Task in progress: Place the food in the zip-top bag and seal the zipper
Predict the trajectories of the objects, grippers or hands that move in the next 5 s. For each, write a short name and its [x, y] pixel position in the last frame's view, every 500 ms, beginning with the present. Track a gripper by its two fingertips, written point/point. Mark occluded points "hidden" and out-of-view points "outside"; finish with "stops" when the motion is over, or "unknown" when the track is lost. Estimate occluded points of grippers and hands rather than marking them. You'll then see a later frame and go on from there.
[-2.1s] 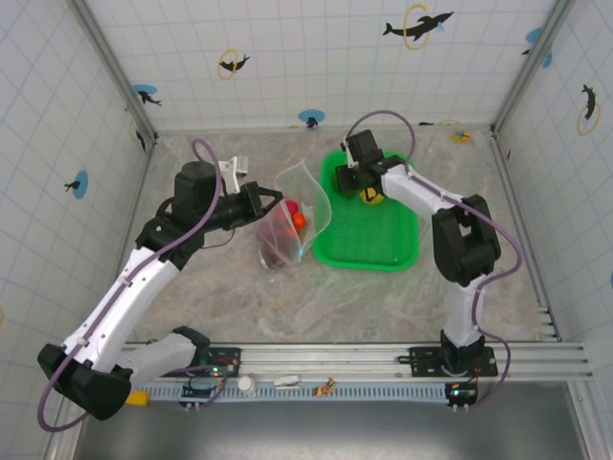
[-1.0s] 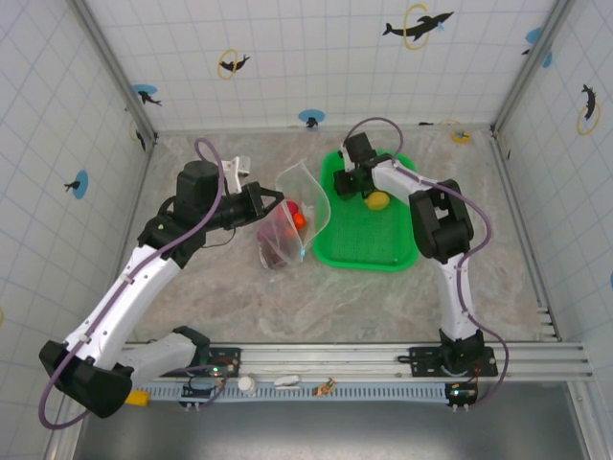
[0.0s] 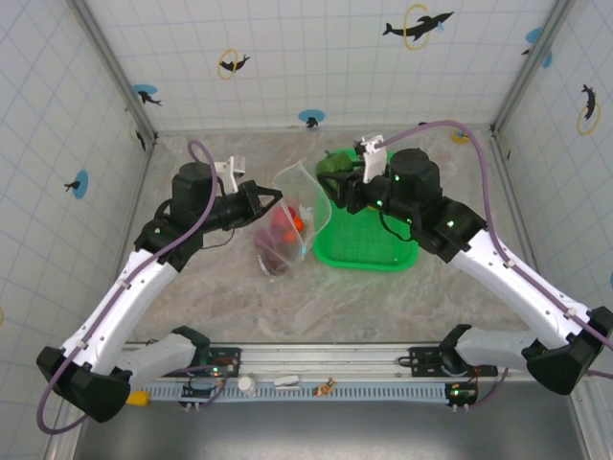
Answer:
green bell pepper: [333, 169] [302, 189] [293, 189] [292, 214] [291, 239] [291, 245] stops
dark green avocado: hidden hidden [391, 183] hidden hidden hidden [391, 185] [390, 184] [389, 180] [388, 172] [354, 167]
red apple: [284, 217] [281, 220] [280, 221] [280, 222] [279, 223] [279, 225] stops
robot's right gripper: [322, 176]/[340, 167] [289, 201]/[307, 192] [277, 191]/[300, 185] [277, 193]/[303, 185] [335, 154]/[361, 152] [368, 184]/[388, 184] [376, 170]/[395, 169] [379, 180]/[397, 179] [381, 187]/[396, 185] [384, 169]/[399, 168] [350, 174]/[366, 170]

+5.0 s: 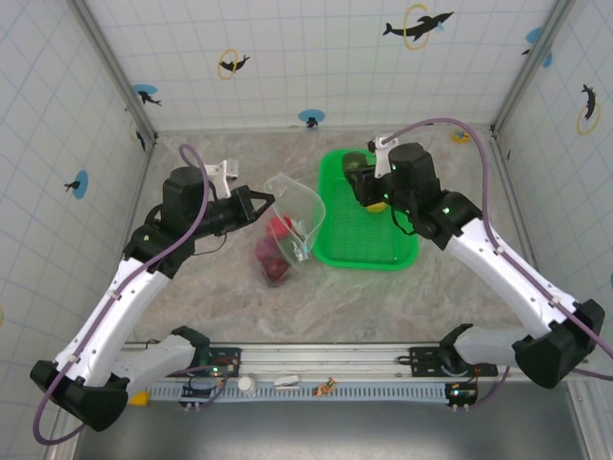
dark green avocado: [354, 167] [297, 195] [287, 206] [288, 264] stops
robot's right gripper: [348, 174]/[364, 170] [294, 205]/[306, 196] [282, 216]/[298, 205] [283, 215]/[301, 202] [348, 165]/[366, 161] [363, 195]/[385, 194] [357, 193]/[384, 192] [351, 198]/[376, 198] [354, 211]/[375, 210] [361, 206]/[375, 205] [362, 177]/[379, 176]

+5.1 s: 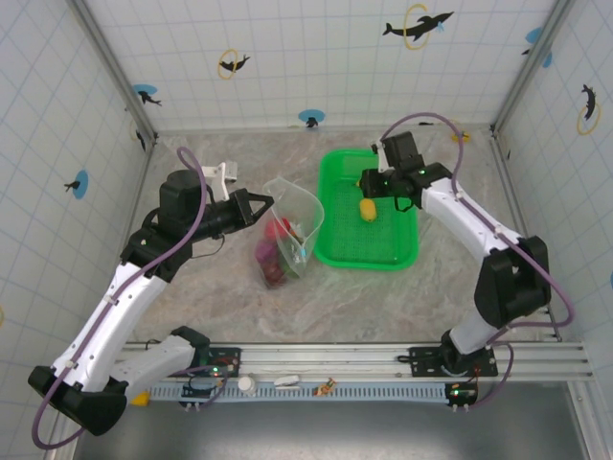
clear zip-top bag: [288, 229] [288, 229] [288, 229] [287, 230] [283, 232] [279, 235] [276, 238] [278, 237] [281, 236] [286, 237] [287, 241]
yellow lemon: [368, 209] [369, 208] [363, 198] [322, 168] [307, 190] [293, 211] [277, 227] [266, 230] [265, 238] stops
purple onion: [266, 252] [266, 252] [266, 252] [265, 252] [261, 254] [256, 255] [253, 256] [254, 257] [256, 258] stops
red apple: [277, 229] [277, 229] [277, 229] [276, 229] [271, 230] [266, 231] [262, 232] [264, 231] [265, 229] [268, 231] [269, 233]
robot's left gripper: [272, 200]/[272, 200] [273, 201]/[273, 201] [273, 200]/[273, 200] [273, 200]/[273, 200] [270, 200]/[270, 200] [270, 201]/[270, 201] [269, 200]/[269, 200] [268, 199]/[268, 199] [270, 203]/[270, 203] [278, 214]/[278, 214] [284, 219]/[284, 219]
robot's right gripper: [361, 184]/[380, 182] [357, 210]/[375, 209] [363, 201]/[375, 199] [306, 174]/[319, 167] [287, 219]/[298, 212] [276, 223]/[287, 217] [268, 220]/[287, 210] [306, 184]/[324, 176] [365, 182]/[384, 184] [364, 184]/[386, 190] [361, 174]/[380, 180]

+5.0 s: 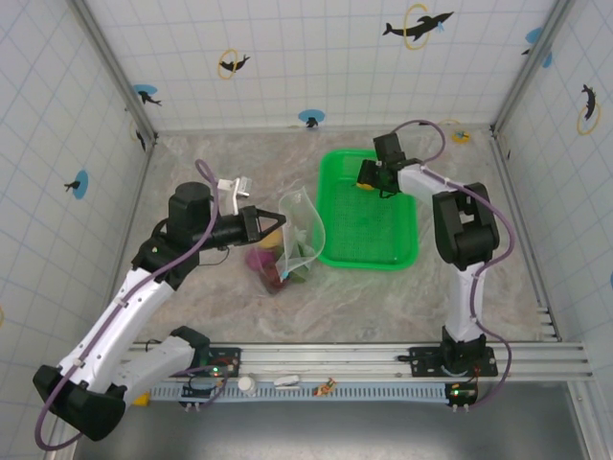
orange-yellow fruit: [368, 180] [371, 178] [374, 177] [349, 197] [318, 222] hidden [293, 241] stops
robot's left gripper: [284, 219]/[284, 219] [284, 219]/[284, 219] [283, 218]/[283, 218] [278, 218]/[278, 218] [277, 213]/[277, 213] [278, 206]/[278, 206] [277, 206]/[277, 206] [274, 205]/[274, 205] [268, 206]/[268, 206] [271, 209]/[271, 209] [276, 217]/[276, 217]
robot's right gripper: [361, 174]/[380, 180] [364, 175]/[378, 179] [368, 176]/[381, 180] [344, 151]/[360, 151] [300, 205]/[316, 191] [298, 221]/[311, 205] [283, 232]/[302, 206] [295, 216]/[314, 195] [338, 203]/[348, 199] [332, 262]/[339, 256] [322, 268]/[325, 245]

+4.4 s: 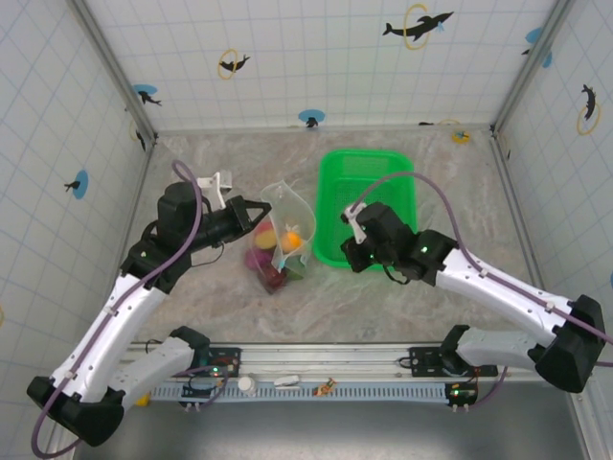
clear zip-top bag: [281, 238] [282, 238] [284, 239] [277, 229] [271, 220] [272, 217] [277, 216] [276, 215] [276, 213] [277, 212] [284, 213]
green plastic basket: [367, 210] [367, 210] [367, 210] [367, 210] [367, 210] [367, 210] [367, 210] [367, 210] [367, 210] [367, 210] [367, 191]
green bell pepper: [285, 253] [285, 253] [285, 253] [289, 247] [288, 241] [273, 240] [277, 241] [272, 241] [267, 242] stops
dark green avocado: [296, 268] [296, 268] [296, 268] [295, 257] [291, 247] [282, 248] [288, 247] [284, 249] stops
yellow lemon: [266, 239] [267, 239] [268, 239] [268, 238] [269, 234] [271, 221] [275, 221] [276, 221] stops
orange-yellow fruit: [291, 241] [294, 242] [297, 243] [285, 229] [276, 216] [283, 211] [291, 213] [293, 217] [295, 220] [293, 223] [295, 225]
dark red fruit: [273, 276] [272, 277] [272, 278] [283, 272] [284, 265] [258, 262] [264, 261] [258, 258] [252, 255] stops
robot's left gripper: [269, 207]/[269, 207] [275, 216]/[275, 216] [278, 217]/[278, 217] [241, 199]/[257, 197] [221, 186]/[245, 187] [241, 192]/[260, 198] [256, 205]/[265, 209] [260, 200]/[262, 201] [249, 199]/[249, 199] [244, 200]/[244, 200] [253, 205]/[253, 205]
robot's right gripper: [342, 247]/[346, 245] [322, 266]/[328, 244] [308, 265]/[305, 251] [289, 217]/[289, 217] [277, 196]/[277, 196] [276, 191]/[276, 191] [274, 196]/[274, 196] [272, 198]/[272, 198] [289, 209]/[302, 195] [342, 265]/[342, 265] [369, 260]/[369, 260]

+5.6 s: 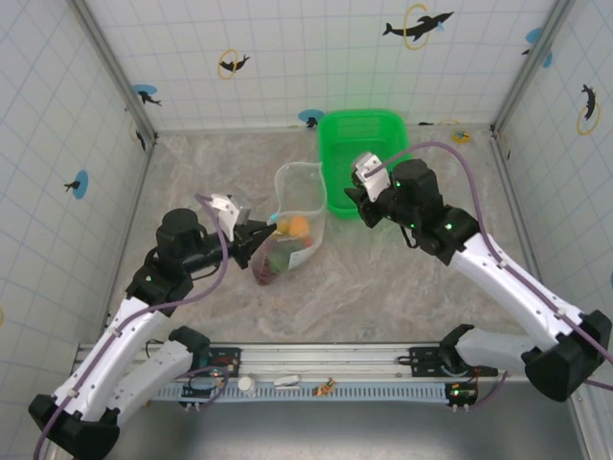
clear zip-top bag: [291, 222] [297, 234] [298, 236] [299, 238] [299, 240] [300, 256] [289, 238] [296, 250] [290, 238] [289, 232] [282, 214]
green bell pepper: [281, 257] [282, 265] [284, 267] [284, 268] [286, 267] [286, 277] [267, 250] [277, 271] [270, 257] [272, 256] [259, 239]
dark green avocado: [293, 256] [294, 266] [295, 267] [296, 268] [298, 270] [300, 290] [275, 264] [290, 286] [282, 270] [284, 268] [271, 252]
yellow lemon: [284, 226] hidden hidden hidden hidden [305, 261] [290, 238] [305, 261] [297, 241] [301, 242] [290, 227]
orange-yellow fruit: [299, 227] [301, 241] [303, 244] [304, 245] [308, 245] [322, 262] [306, 247] [318, 263] [310, 245] [313, 244] [301, 230]
dark red fruit: [264, 269] [265, 275] [265, 276] [266, 276] [267, 279] [267, 291] [242, 256] [255, 278] [248, 263] [252, 265] [239, 249]
small red-orange fruit: [306, 241] [310, 253] [311, 256] [312, 257] [314, 260] [318, 290] [291, 270] [306, 291] [300, 272] [302, 270] [289, 254]
robot's left gripper: [275, 226]/[275, 226] [283, 246]/[283, 246] [284, 250]/[284, 250] [281, 243]/[285, 252] [283, 239]/[283, 239] [275, 218]/[275, 218] [274, 213]/[274, 213] [269, 216]/[269, 216] [252, 207]/[252, 207] [239, 198]/[239, 198] [234, 182]/[234, 182]
robot's right gripper: [346, 192]/[353, 185] [291, 242]/[290, 230] [284, 250]/[282, 239] [283, 246]/[282, 244] [280, 234]/[280, 232] [276, 212]/[276, 210] [285, 210]/[285, 207] [302, 214]/[303, 212] [331, 207]/[332, 205] [352, 194]/[353, 192] [341, 180]/[342, 178]

